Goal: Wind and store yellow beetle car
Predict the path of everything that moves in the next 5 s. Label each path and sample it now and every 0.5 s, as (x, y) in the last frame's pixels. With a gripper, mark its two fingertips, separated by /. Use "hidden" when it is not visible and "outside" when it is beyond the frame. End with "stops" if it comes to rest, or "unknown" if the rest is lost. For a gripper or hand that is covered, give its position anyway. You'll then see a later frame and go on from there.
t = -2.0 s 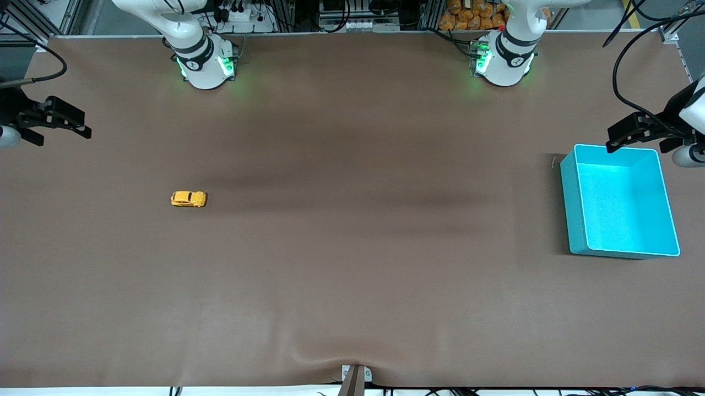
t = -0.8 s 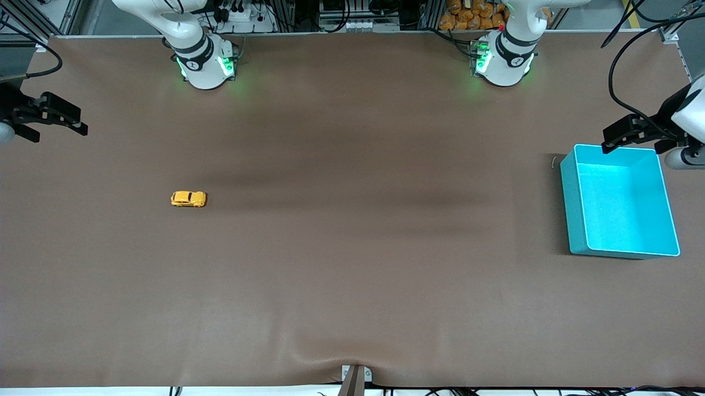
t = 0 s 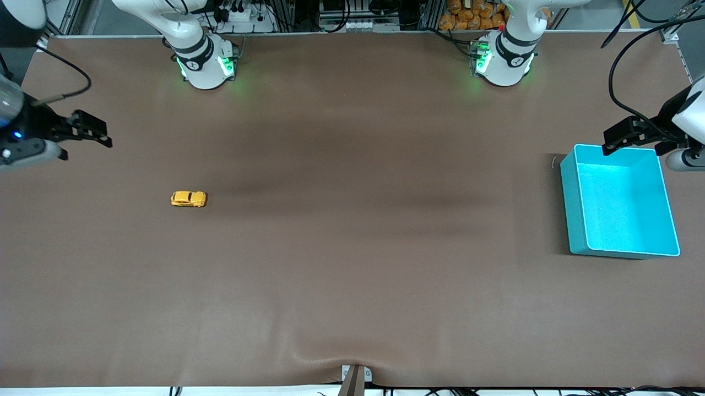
robot's right gripper: (70, 156)/(110, 144) (103, 184)/(137, 164) (136, 198)/(157, 172) (169, 208)/(177, 180) (178, 211)/(182, 187) (178, 207)/(181, 185) (181, 208)/(184, 187) (183, 207)/(185, 189) stops

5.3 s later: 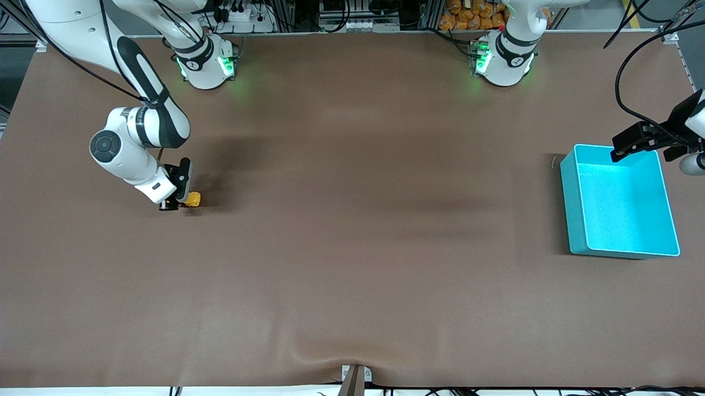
yellow beetle toy car: (183, 199) (174, 200) (166, 200) (156, 200) (144, 200) (133, 201) (132, 201) (169, 201) (301, 202) (460, 197) (541, 189)
robot's left gripper: (615, 158)/(664, 157) (614, 158)/(662, 157) (612, 158)/(661, 157) (610, 158)/(659, 157) (609, 158)/(657, 157) (606, 156)/(654, 155) (605, 155)/(653, 155) (605, 155)/(653, 155) (603, 155)/(650, 155) (600, 155)/(647, 155) (596, 155)/(642, 155)
robot's right gripper: (182, 205)/(184, 192) (175, 205)/(178, 193) (166, 205)/(168, 193) (155, 206)/(157, 193) (143, 206)/(145, 194) (132, 207)/(134, 194) (124, 207)/(127, 192) (103, 215)/(107, 192) (90, 213)/(95, 190) (86, 215)/(92, 192) (70, 221)/(79, 196)

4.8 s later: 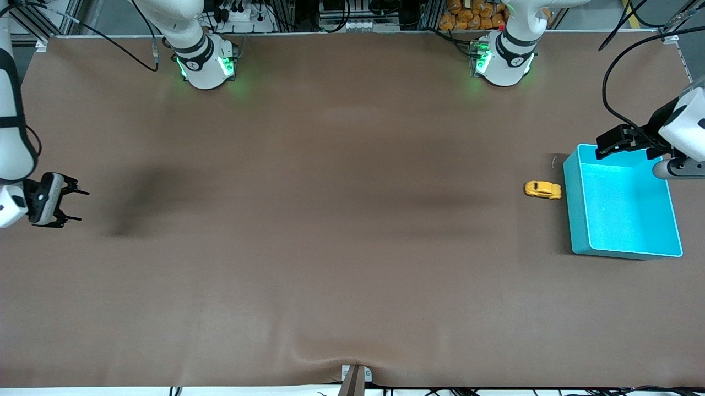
yellow beetle toy car: (543, 189) (538, 189) (538, 189) (538, 189) (538, 189) (538, 189) (538, 189) (537, 192) (537, 195) (537, 198) (563, 192)
robot's left gripper: (599, 155)/(646, 155) (583, 162)/(625, 156) (555, 186)/(583, 166) (536, 196)/(551, 170) (534, 199)/(544, 172) (538, 205)/(545, 179) (538, 204)/(545, 178) (537, 203)/(543, 177) (537, 197)/(539, 185) (538, 204)/(541, 191) (566, 200)/(571, 186)
robot's right gripper: (79, 218)/(86, 194) (62, 234)/(77, 202) (67, 242)/(91, 208) (77, 233)/(108, 200) (79, 180)/(117, 154) (58, 142)/(101, 126) (40, 125)/(84, 117) (20, 125)/(64, 119) (9, 126)/(57, 122) (14, 127)/(62, 122) (21, 128)/(69, 122)

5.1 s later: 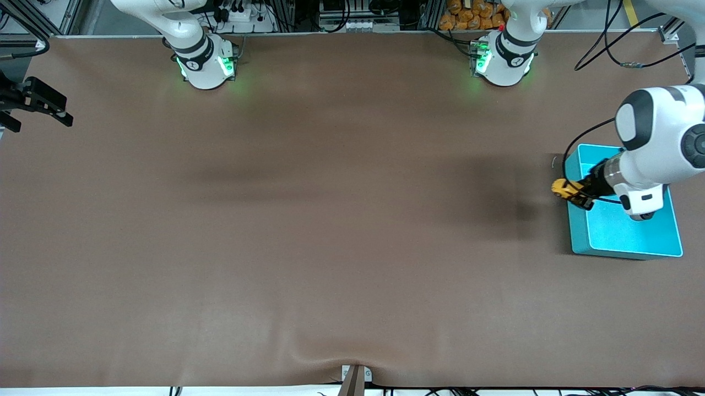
yellow beetle toy car: (568, 190) (594, 192) (619, 194) (614, 200) stops
robot's left gripper: (571, 199)/(578, 186) (617, 187)/(630, 179) (615, 195)/(631, 190) (608, 200)/(623, 197) (609, 202)/(624, 199) (609, 204)/(627, 201) (617, 217)/(649, 209) (635, 213)/(675, 205) (642, 171)/(689, 165) (611, 139)/(665, 138) (577, 128)/(628, 127)
robot's right gripper: (22, 128)/(70, 122) (28, 131)/(75, 125) (32, 132)/(79, 126) stops

